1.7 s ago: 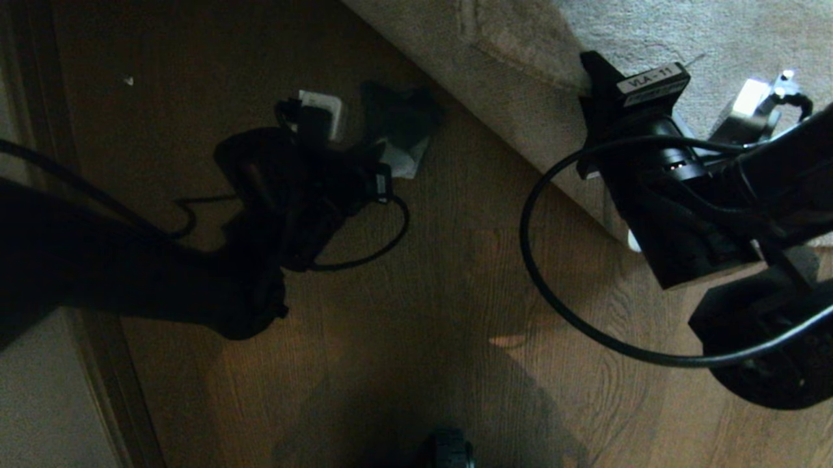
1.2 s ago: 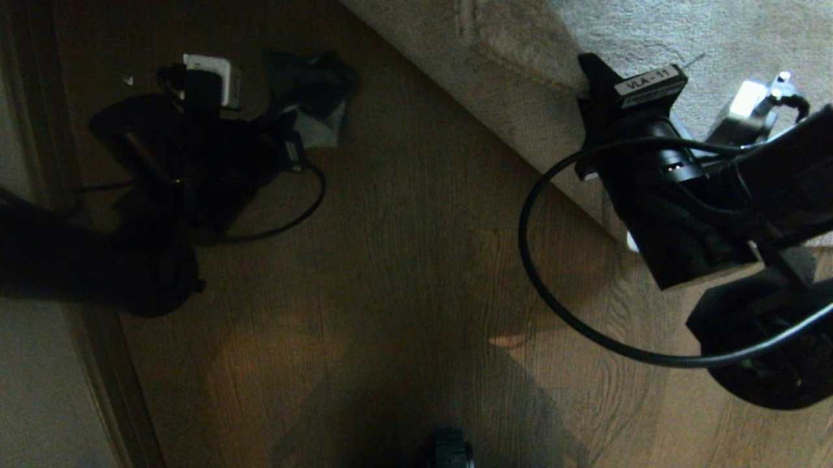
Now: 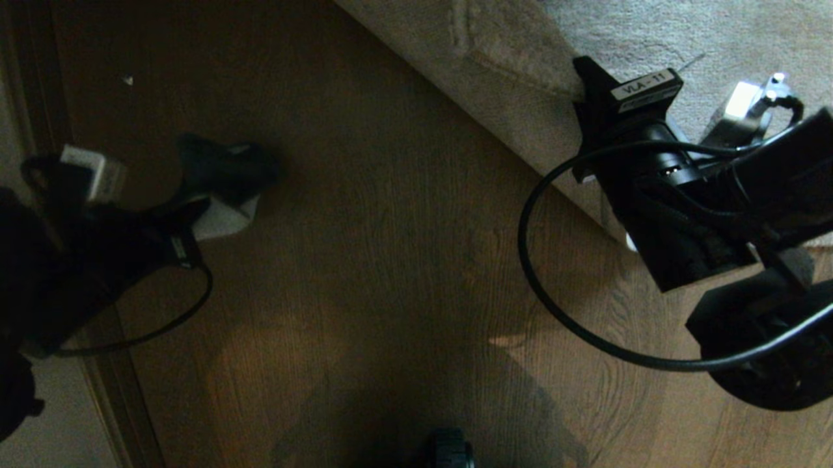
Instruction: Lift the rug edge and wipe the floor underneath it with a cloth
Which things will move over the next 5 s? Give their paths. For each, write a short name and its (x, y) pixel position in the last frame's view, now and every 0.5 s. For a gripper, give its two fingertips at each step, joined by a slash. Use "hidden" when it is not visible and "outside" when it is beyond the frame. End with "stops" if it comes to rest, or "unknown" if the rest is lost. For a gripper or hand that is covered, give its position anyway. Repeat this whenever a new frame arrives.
dark green and gray cloth: (224, 183) (203, 244) (183, 306) (163, 367) (150, 432) (106, 438) (81, 446) stops
light gray rug: (622, 100) (624, 100) (625, 100) (626, 100) (626, 100) (624, 100) (621, 100) (619, 101) (616, 101) (610, 103) (605, 105)
robot's left gripper: (209, 198)/(213, 199) (196, 258)/(200, 259) (176, 317)/(181, 318) (140, 385)/(145, 387) outside outside outside stops
robot's right gripper: (585, 63)/(582, 74) (586, 61)/(584, 73) (588, 60)/(585, 72) (596, 61)/(593, 73) (594, 59)/(591, 72) (588, 61)/(585, 73) (581, 62)/(579, 74) (578, 65)/(576, 77) (573, 67)/(570, 79) (554, 70)/(552, 81) (548, 78)/(546, 89)

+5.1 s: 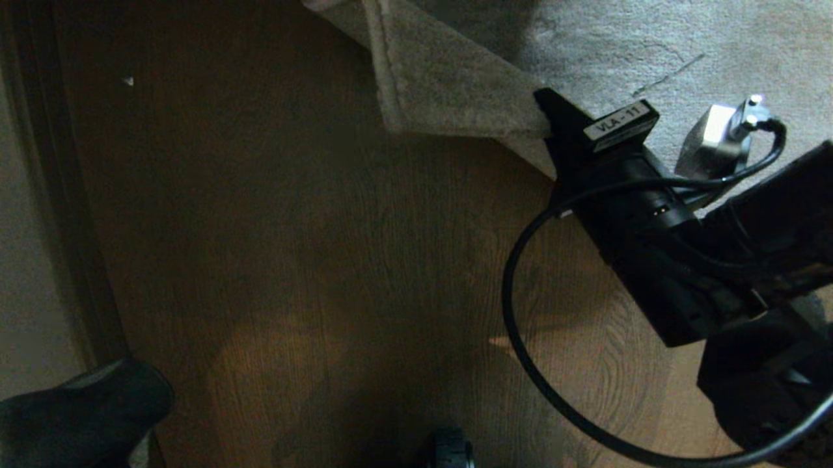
light gray rug: (604, 105) (601, 107) (598, 108) (588, 112) (577, 120) stops
robot's right gripper: (544, 89)/(543, 100) (538, 105)/(537, 115) (536, 106)/(534, 133) (526, 99)/(523, 156) (472, 122)/(477, 190) (437, 149)/(452, 214) (411, 216)/(433, 249) (470, 236)/(471, 236) (495, 247)/(496, 247) (497, 241)/(498, 242) (491, 243)/(491, 244)

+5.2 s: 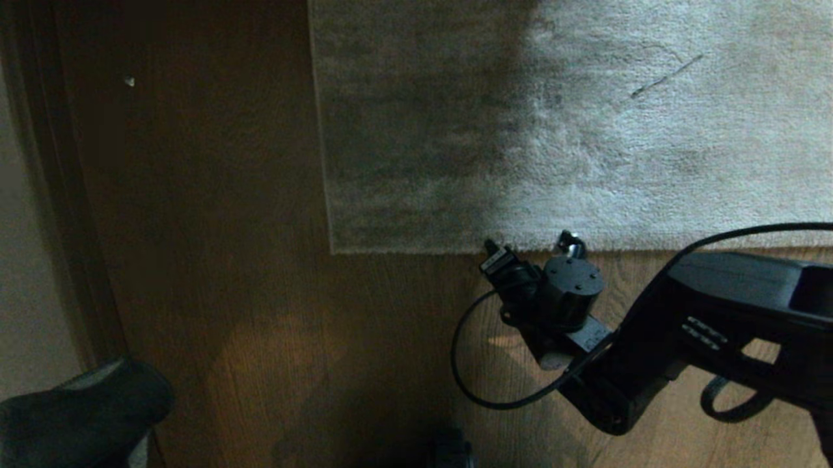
robot's right gripper: (491, 240)/(492, 241) (492, 245)/(492, 246) (507, 241)/(507, 242) (573, 234)/(574, 235) (718, 260)/(719, 261) outside outside outside outside outside outside

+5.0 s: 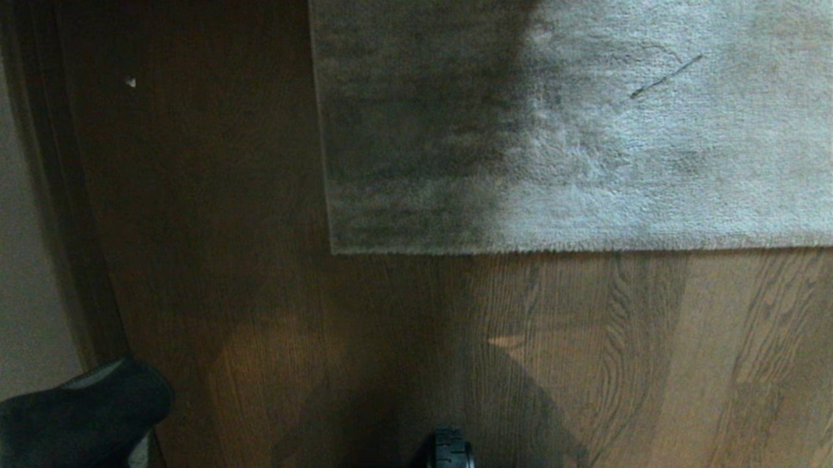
dark green and gray cloth: (79, 441) (79, 441) (79, 441) (79, 441) (79, 441) (80, 441) (88, 432) (110, 389) (151, 315) (187, 254) (201, 239)
robot's left gripper: outside outside outside outside outside outside outside (69, 432)/(75, 433) (129, 334)/(135, 334) (177, 269)/(182, 270) (190, 255)/(194, 255)

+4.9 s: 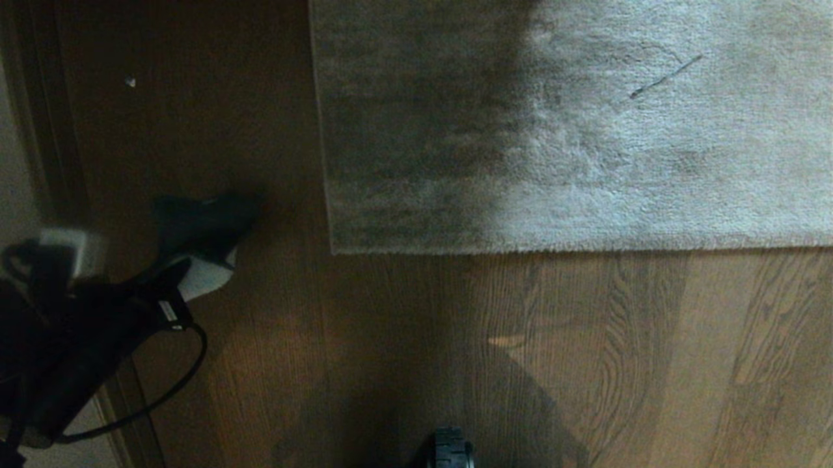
dark green and gray cloth: (200, 243) (204, 211) (189, 198) (174, 204) (176, 208) (194, 207) stops
robot's left gripper: (190, 259)/(194, 259) (194, 227)/(198, 227) (170, 215)/(175, 215) (149, 224)/(180, 223) (137, 236)/(193, 234) (141, 268)/(209, 267) (143, 283)/(216, 287) (162, 281)/(200, 284) (177, 279)/(178, 279) (163, 295)/(165, 295) (136, 362)/(138, 363)

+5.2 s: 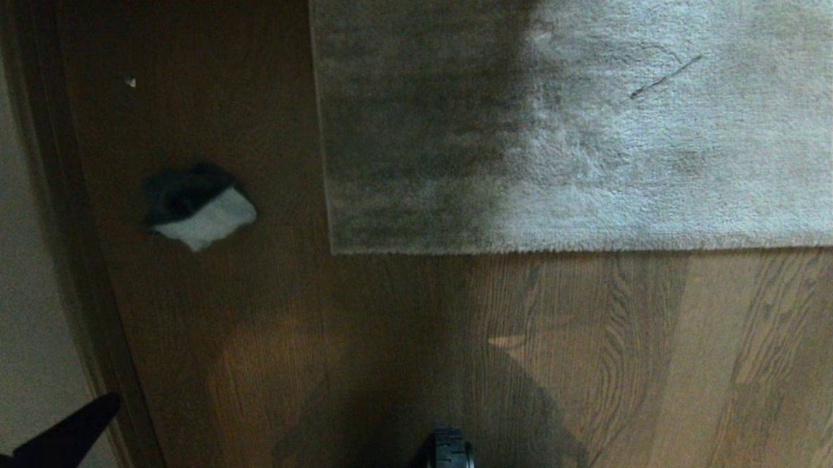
dark green and gray cloth: (198, 207) (198, 207) (198, 207) (198, 207) (198, 207) (198, 207) (198, 207) (198, 207) (198, 207) (206, 212) (213, 216)
robot's left gripper: (125, 392)/(127, 393) (106, 467)/(108, 467) outside outside stops

